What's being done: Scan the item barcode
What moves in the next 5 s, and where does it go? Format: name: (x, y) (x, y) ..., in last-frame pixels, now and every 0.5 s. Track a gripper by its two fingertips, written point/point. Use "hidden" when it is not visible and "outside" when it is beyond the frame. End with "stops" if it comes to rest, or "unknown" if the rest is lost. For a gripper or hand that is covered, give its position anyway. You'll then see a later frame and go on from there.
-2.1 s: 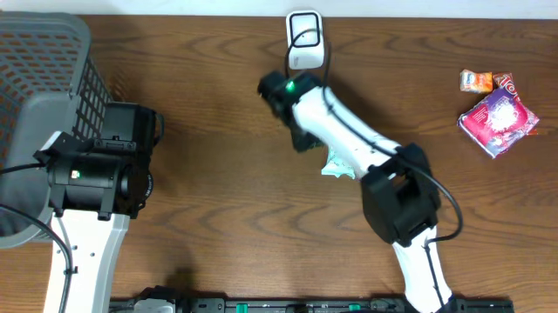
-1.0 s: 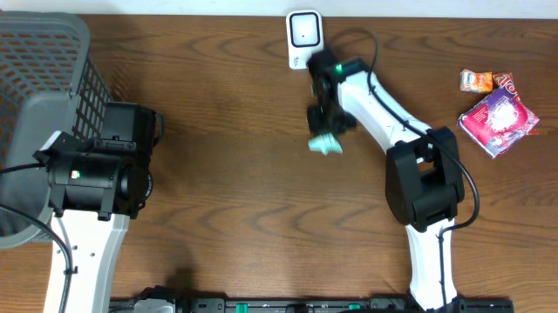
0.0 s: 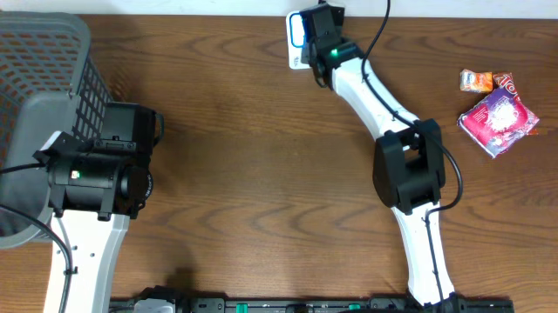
teal snack packet: hidden (432, 64) (471, 93) (467, 96) stops
robot's right gripper: (323, 42)/(328, 43) (447, 64)/(452, 64) (477, 95)/(520, 104) (502, 70)/(556, 98) (435, 180)/(492, 196) (403, 233)/(453, 253) (401, 234)/(450, 254) (408, 242)/(457, 262) (416, 250)/(464, 267) (417, 204)/(470, 197) (393, 186)/(442, 174)

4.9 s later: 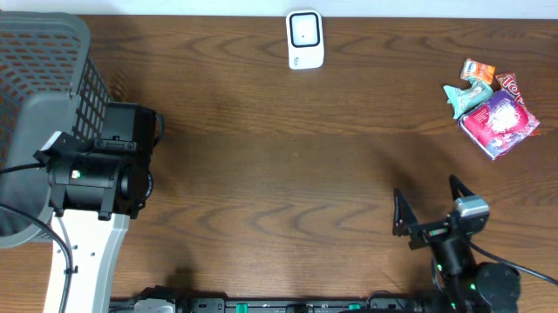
robot's left gripper: (80, 212)/(110, 165) (80, 212)/(110, 165) (80, 212)/(110, 165) (80, 212)/(110, 165) (80, 212)/(110, 165) (80, 212)/(110, 165) (80, 212)/(110, 165) (83, 213)/(113, 166) (133, 160)/(175, 138) (154, 168)/(198, 163) (152, 172)/(196, 171)
robot's right gripper: (396, 188)/(446, 176) (384, 183)/(429, 172) (381, 185)/(426, 174) (384, 184)/(431, 173) (394, 180)/(441, 175) stops

